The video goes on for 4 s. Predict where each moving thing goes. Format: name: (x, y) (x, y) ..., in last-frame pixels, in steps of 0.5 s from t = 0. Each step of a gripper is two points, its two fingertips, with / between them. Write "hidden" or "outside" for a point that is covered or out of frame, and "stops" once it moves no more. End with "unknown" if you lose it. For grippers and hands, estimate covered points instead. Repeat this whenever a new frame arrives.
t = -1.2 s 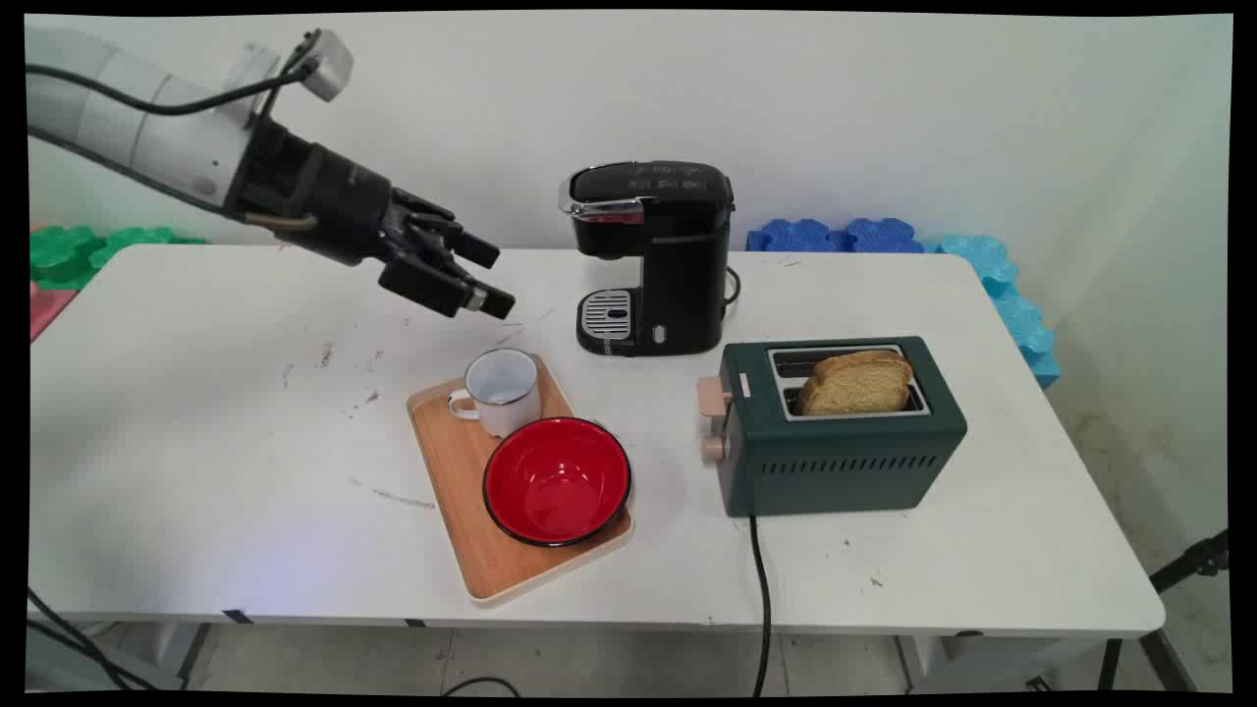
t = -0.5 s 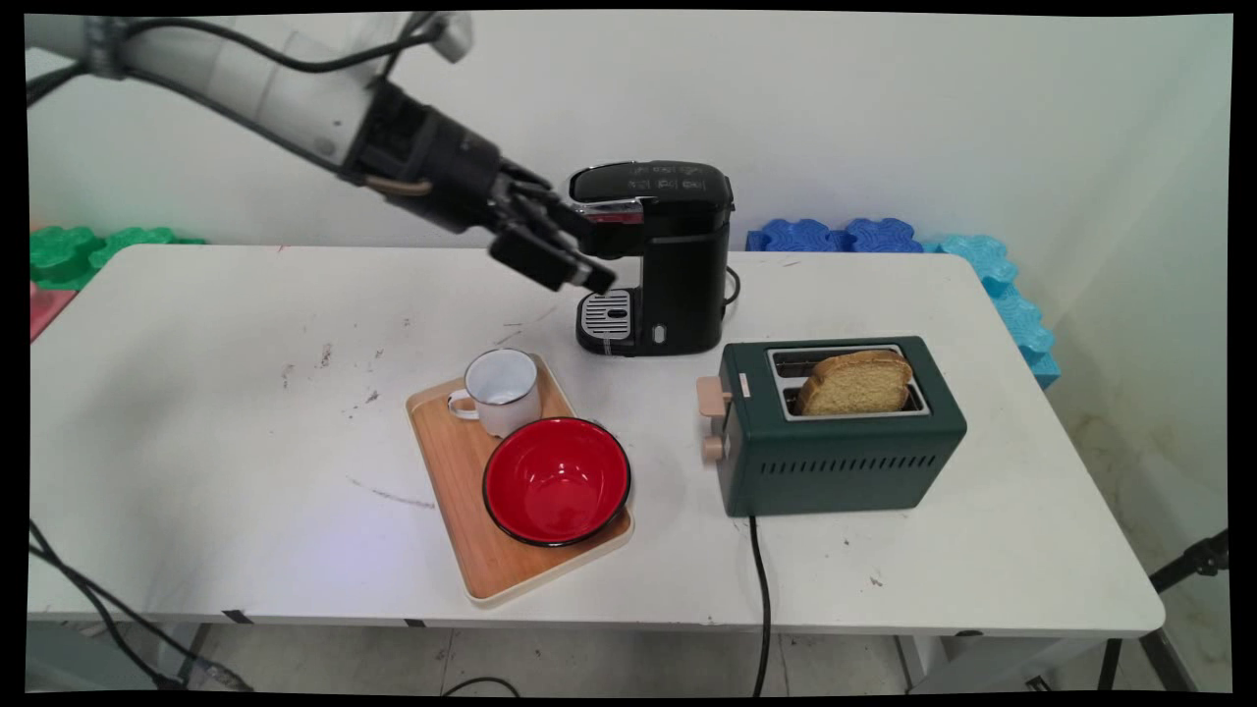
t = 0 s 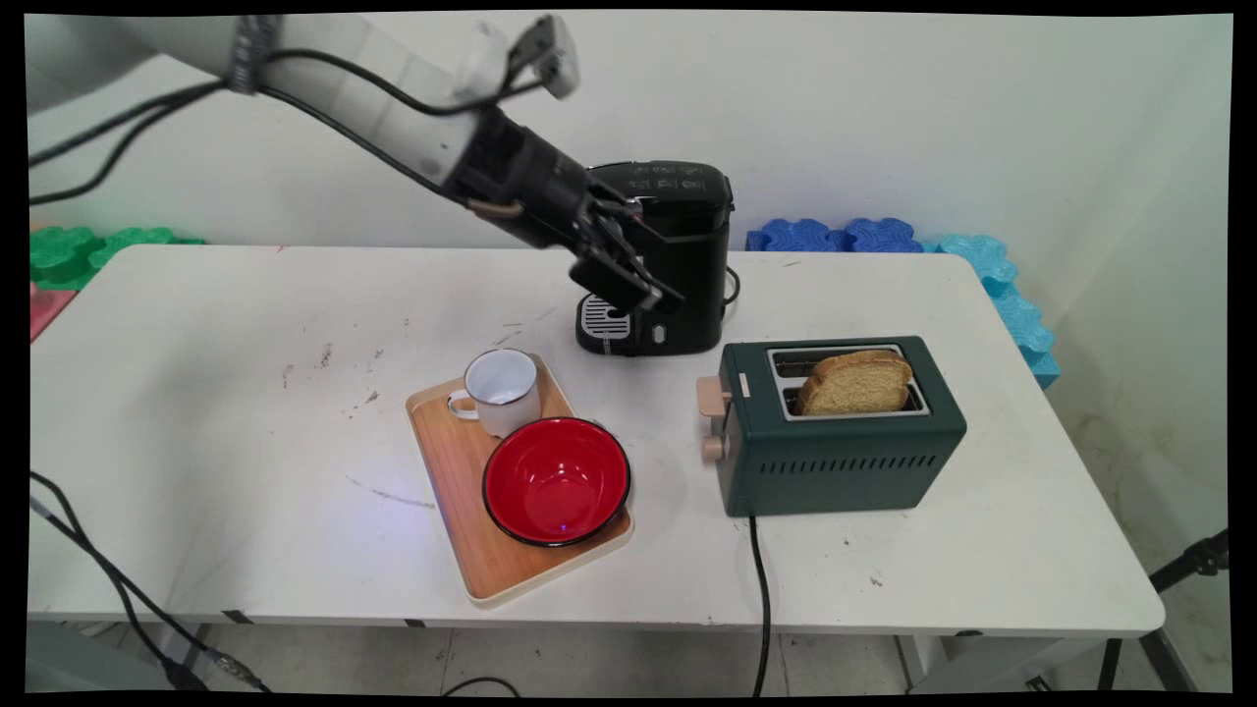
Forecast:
beige toaster lever: (711, 397) (711, 397) (711, 397) (711, 397) (711, 401) (711, 406) (711, 412) (711, 423) (709, 430)
slice of bread: (854, 393) (854, 393) (854, 393) (854, 393) (853, 396) (852, 399) (850, 404) (846, 413) (846, 420)
black robot gripper: (676, 304)/(658, 245) (695, 322)/(704, 304) (704, 343)/(719, 339) (708, 367)/(719, 361) (707, 380)/(717, 374) (705, 391)/(714, 384) (703, 402)/(711, 394) (703, 413)/(711, 405) (707, 418)/(715, 410)

